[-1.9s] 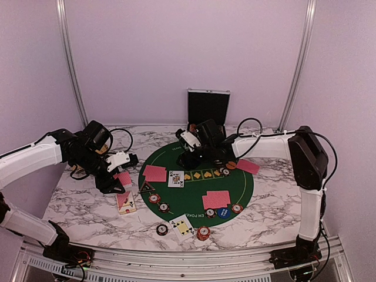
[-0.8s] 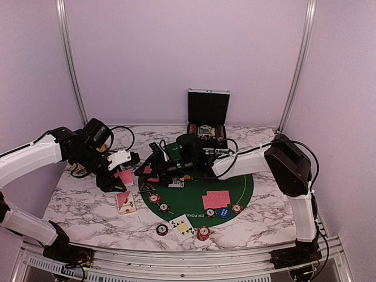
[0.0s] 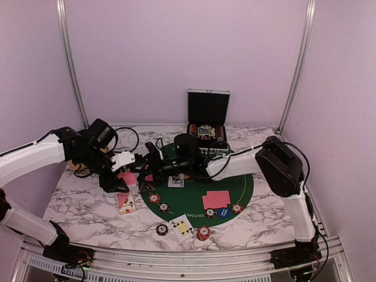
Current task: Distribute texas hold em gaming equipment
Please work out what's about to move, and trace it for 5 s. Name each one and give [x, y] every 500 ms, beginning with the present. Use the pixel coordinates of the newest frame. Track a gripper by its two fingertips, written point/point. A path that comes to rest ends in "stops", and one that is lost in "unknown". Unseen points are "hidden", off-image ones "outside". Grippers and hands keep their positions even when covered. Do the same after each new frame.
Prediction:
red-backed playing card: [127, 178] [127, 178] [129, 178] [130, 179] [133, 179] [135, 179] [136, 178] [140, 175] [168, 153] [192, 148] hidden
robot's right gripper: [131, 171]/[138, 180] [127, 176]/[134, 185] [123, 175]/[130, 185] [127, 175]/[132, 183] [132, 174]/[136, 179] [136, 174]/[139, 178] [139, 174]/[139, 175] [146, 168]/[146, 168] [173, 148]/[173, 148] [191, 140]/[191, 140] [187, 159]/[187, 159]

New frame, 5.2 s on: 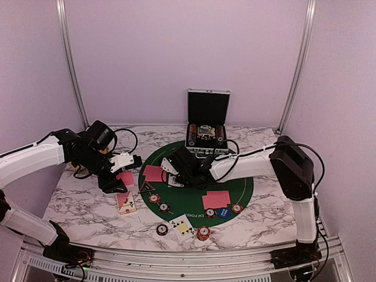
robot's right gripper: [185, 166]/[185, 166] [181, 184]/[182, 180] [179, 190]/[183, 175] [185, 165]/[196, 153] [193, 176]/[203, 171] [198, 191]/[207, 187] [206, 197]/[214, 194] [188, 167]/[202, 163] [168, 167]/[181, 169] [147, 173]/[157, 181] [136, 167]/[144, 178]

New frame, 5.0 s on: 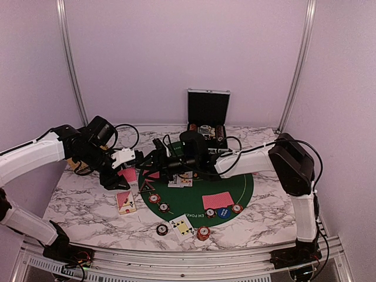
red-backed playing card: [127, 175] [128, 175] [130, 174] [133, 174] [136, 173] [137, 174] [137, 174] [147, 165] [167, 156] [190, 154] hidden
robot's right gripper: [136, 167]/[144, 177] [127, 169]/[135, 180] [124, 172]/[131, 183] [127, 173]/[132, 182] [133, 171]/[137, 179] [137, 171]/[139, 175] [143, 167]/[144, 168] [148, 167]/[148, 167] [181, 137]/[181, 137] [187, 143]/[187, 143] [188, 163]/[188, 163]

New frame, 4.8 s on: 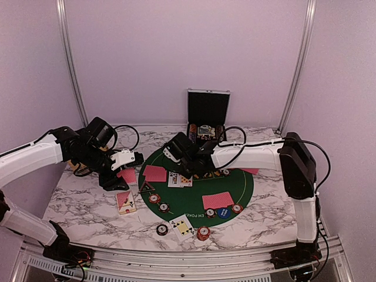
robot's right gripper: [187, 160]/[187, 160] [186, 176]/[188, 173] [179, 178]/[187, 167] [171, 160]/[189, 155] [172, 150]/[188, 155] [158, 154]/[172, 161] [149, 163]/[161, 173] [139, 172]/[149, 183] [128, 171]/[137, 182] [120, 177]/[129, 188] [122, 177]/[129, 186]

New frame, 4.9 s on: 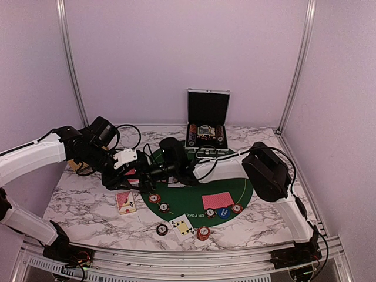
red-backed playing card: [129, 176] [132, 176] [134, 178] [134, 178] [134, 178] [133, 177] [134, 177] [136, 176] [155, 169] [184, 174] [194, 177]
robot's right gripper: [122, 177]/[129, 187] [126, 176]/[132, 185] [129, 178]/[133, 184] [131, 176]/[136, 183] [136, 175]/[139, 178] [142, 173]/[142, 173] [143, 171]/[145, 175] [142, 175]/[142, 175] [166, 161]/[166, 161] [193, 169]/[193, 169] [201, 172]/[201, 172]

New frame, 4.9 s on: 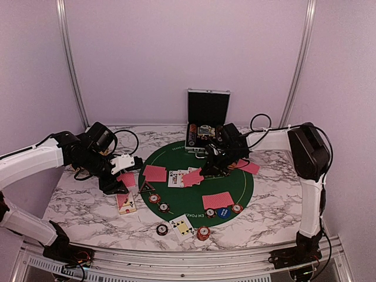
red-backed playing card: [125, 180] [125, 180] [126, 178] [127, 177] [128, 177] [128, 176] [129, 176] [131, 176] [131, 176] [138, 175] [154, 170]
robot's right gripper: [201, 174]/[201, 174] [206, 176]/[208, 176] [195, 159]/[206, 163] [142, 170]/[151, 179] [133, 173]/[140, 183] [124, 173]/[131, 184] [124, 177]/[131, 186] [132, 174]/[136, 179] [136, 173]/[139, 176] [140, 173]/[140, 173] [149, 169]/[149, 169]

